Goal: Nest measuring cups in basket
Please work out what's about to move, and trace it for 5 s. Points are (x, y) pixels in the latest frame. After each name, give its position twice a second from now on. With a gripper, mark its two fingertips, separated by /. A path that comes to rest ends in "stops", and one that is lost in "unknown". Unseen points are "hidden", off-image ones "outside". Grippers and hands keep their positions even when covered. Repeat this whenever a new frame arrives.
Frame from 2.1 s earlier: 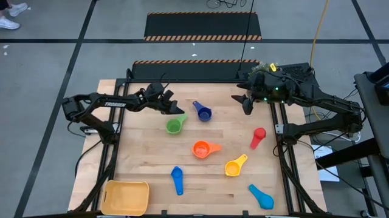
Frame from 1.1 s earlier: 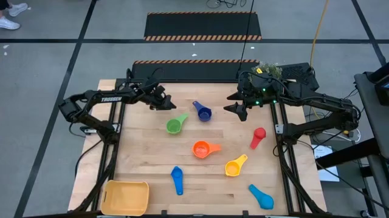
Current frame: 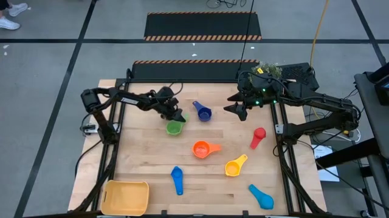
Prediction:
green measuring cup: (176, 125) (176, 126) (181, 118) (187, 119) (190, 123) (191, 124) (192, 123) (199, 121) (220, 116) (228, 114) (220, 123)
robot's left gripper: (180, 122)/(185, 122) (182, 124)/(182, 124) (190, 113)/(190, 113) (198, 114)/(198, 114) (200, 120)/(200, 120) (202, 118)/(202, 118) (202, 118)/(202, 118) (202, 116)/(204, 116) (203, 106)/(206, 107) (202, 102)/(205, 104) (180, 97)/(183, 100)
robot's right gripper: (224, 109)/(228, 100) (224, 109)/(228, 100) (218, 107)/(221, 102) (206, 110)/(207, 109) (208, 113)/(208, 110) (203, 116)/(203, 113) (203, 114)/(203, 114) (208, 111)/(208, 111) (228, 110)/(228, 110) (239, 104)/(239, 104) (230, 106)/(230, 106)

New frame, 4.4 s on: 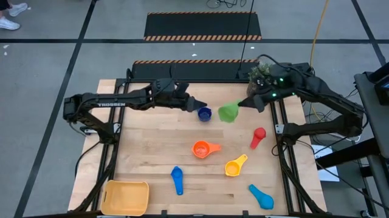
green measuring cup: (230, 112) (222, 121) (214, 130) (206, 139) (205, 140) (204, 141) (203, 143) (202, 146) stops
robot's left gripper: (204, 103)/(206, 105) (183, 94)/(186, 97) (174, 109)/(177, 113) (173, 112)/(176, 116) (173, 117)/(176, 121) (172, 117)/(176, 121) (171, 116)/(175, 120) stops
robot's right gripper: (238, 105)/(238, 105) (234, 105)/(234, 105) (217, 118)/(217, 118) (218, 136)/(218, 136) (216, 140)/(216, 140) (213, 138)/(213, 138) (211, 143)/(211, 143) (211, 142)/(211, 143) (211, 144)/(213, 145) (214, 147)/(217, 149) (226, 145)/(230, 145)

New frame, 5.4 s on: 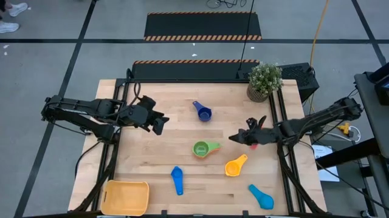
robot's left gripper: (164, 115)/(169, 118) (163, 112)/(168, 114) (166, 111)/(171, 112) (159, 115)/(165, 117) (157, 116)/(163, 117) (156, 114)/(163, 115) (159, 111)/(165, 111) (163, 110)/(169, 109) (164, 113)/(170, 114) (164, 116)/(170, 117) (164, 116)/(170, 117)
robot's right gripper: (229, 137)/(232, 138) (227, 127)/(229, 128) (217, 112)/(219, 113) (196, 93)/(199, 93) (197, 101)/(201, 100) (196, 104)/(200, 102) (198, 98)/(203, 96) (200, 106)/(204, 103) (206, 119)/(210, 116) (203, 126)/(208, 123) (206, 110)/(212, 107)

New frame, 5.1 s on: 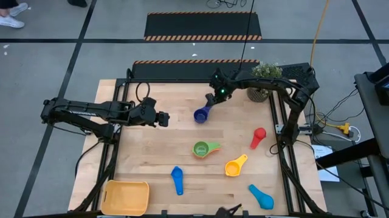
dark blue measuring cup: (202, 114) (202, 114) (202, 114) (200, 116) (198, 117) (196, 119) (195, 121) (196, 119) stops
robot's left gripper: (164, 116)/(169, 117) (164, 114)/(170, 115) (165, 116)/(171, 115) (165, 115)/(171, 115) (165, 115)/(171, 115) (165, 113)/(171, 113) (182, 116)/(187, 117) (177, 111)/(182, 111) (178, 112)/(184, 113) (179, 115)/(184, 116) (180, 106)/(188, 110)
robot's right gripper: (206, 106)/(211, 104) (208, 104)/(214, 103) (205, 105)/(210, 105) (205, 107)/(208, 107) (205, 108)/(206, 108) (204, 109)/(205, 109) (202, 112)/(202, 112) (202, 108)/(202, 108) stops

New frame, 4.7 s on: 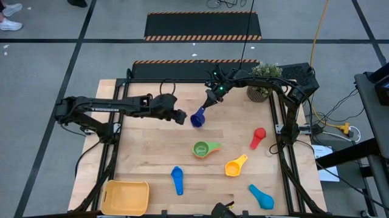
dark blue measuring cup: (198, 118) (198, 119) (199, 120) (199, 121) (198, 123) (198, 124) (198, 125) (198, 126) (198, 127) (197, 129) (193, 130)
robot's left gripper: (181, 114)/(187, 116) (180, 104)/(188, 110) (179, 111)/(183, 117) (188, 110)/(192, 118) (193, 111)/(194, 119) (196, 116)/(197, 123) (198, 120)/(199, 125) (200, 123)/(201, 125) (201, 124)/(201, 124) (201, 127)/(201, 127) (196, 128)/(196, 128)
robot's right gripper: (202, 108)/(202, 108) (202, 108)/(202, 108) (202, 110)/(202, 110) (201, 112)/(201, 112) (201, 113)/(201, 113) (202, 114)/(202, 114) (202, 114)/(202, 114) (202, 114)/(202, 114) (202, 113)/(202, 113) (206, 112)/(210, 112) (206, 111)/(211, 112)

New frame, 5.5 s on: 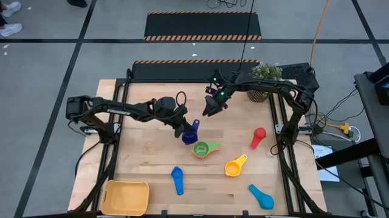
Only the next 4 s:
dark blue measuring cup: (191, 134) (190, 142) (189, 147) (188, 148) (188, 148) (189, 145) (194, 143) (207, 140) (213, 137)
robot's left gripper: (195, 131)/(195, 131) (193, 142)/(193, 142) (193, 144)/(193, 144) (192, 145)/(192, 145) (192, 146)/(192, 146) (193, 143)/(193, 144) (191, 131)/(193, 137) (180, 133)/(182, 137) (178, 144)/(180, 147)
robot's right gripper: (203, 116)/(207, 117) (198, 129)/(201, 128) (194, 138)/(194, 136) (194, 138)/(194, 137) (197, 140)/(196, 139) (196, 138)/(196, 138) (199, 135)/(199, 135) (213, 133)/(213, 133) (221, 130)/(221, 130)

